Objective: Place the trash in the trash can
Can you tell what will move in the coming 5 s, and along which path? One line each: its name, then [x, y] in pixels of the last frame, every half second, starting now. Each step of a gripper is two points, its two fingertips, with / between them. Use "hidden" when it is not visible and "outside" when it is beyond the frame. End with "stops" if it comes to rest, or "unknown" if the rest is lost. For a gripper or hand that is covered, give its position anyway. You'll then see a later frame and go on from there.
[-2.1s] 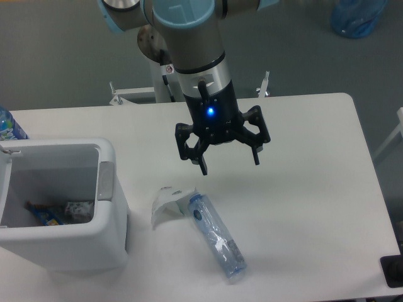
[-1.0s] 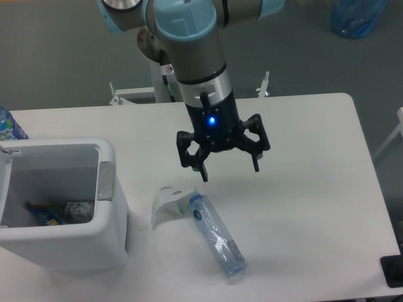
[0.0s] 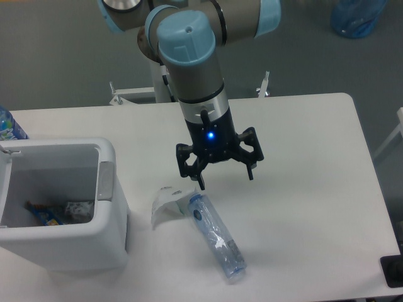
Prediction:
crumpled white plastic wrapper: [171, 205] [171, 205] [171, 205] [171, 205] [170, 206] [169, 206] [170, 211] [171, 208] [176, 210] [182, 213] [170, 214]
gripper: [248, 177]/[205, 186] [244, 176]/[201, 182] [226, 182]/[189, 177] [212, 198]/[180, 186] [202, 201]/[175, 190] [191, 198]/[186, 196] [188, 196]/[188, 196] [186, 191]/[186, 191] [184, 185]/[184, 185] [195, 177]/[195, 177] [190, 167]/[190, 167]

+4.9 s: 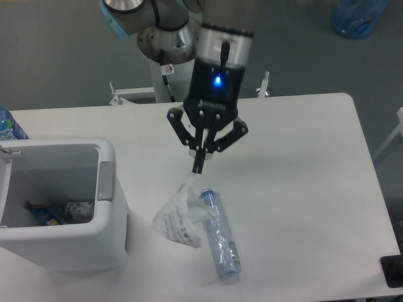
crumpled white plastic wrapper: [182, 216] [128, 206] [74, 196] [55, 196] [65, 205] [73, 204] [77, 204] stops
gripper: [198, 171]/[198, 171] [140, 153]/[140, 153] [79, 155]/[79, 155] [52, 151]/[52, 151] [75, 159]/[31, 136] [139, 163]/[89, 146] [238, 184]/[191, 184] [268, 238]/[225, 241] [260, 256]/[221, 259] [255, 261]/[219, 264] [245, 266]/[210, 269]

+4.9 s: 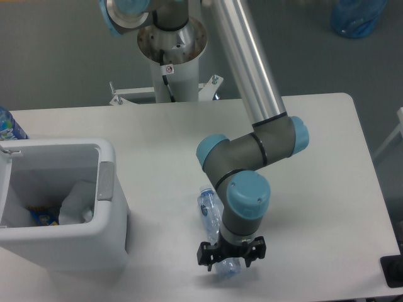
clear plastic bottle: [219, 233] [219, 234] [219, 234] [219, 235] [220, 235] [223, 235] [230, 236] [237, 236] [221, 216] [186, 192] [118, 183]
gripper: [248, 265]/[212, 269] [246, 267]/[210, 271] [244, 267]/[213, 270] [244, 267]/[216, 270] [242, 267]/[217, 270] [240, 267]/[218, 270] [247, 269]/[223, 272] [259, 278]/[232, 280] [261, 257]/[228, 255] [212, 230]/[177, 223] [134, 217]/[95, 206]

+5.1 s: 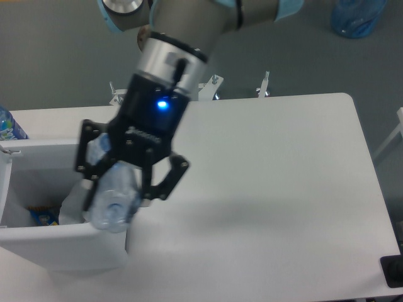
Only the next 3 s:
clear plastic bottle: [110, 182] [60, 193] [56, 196] [51, 199] [50, 206] [44, 218] [43, 220]
gripper: [124, 218]/[84, 206] [70, 227]/[31, 211] [48, 232]/[13, 215] [39, 240]/[6, 223] [52, 244]/[1, 218] [87, 244]/[29, 223] [194, 221]/[139, 219]

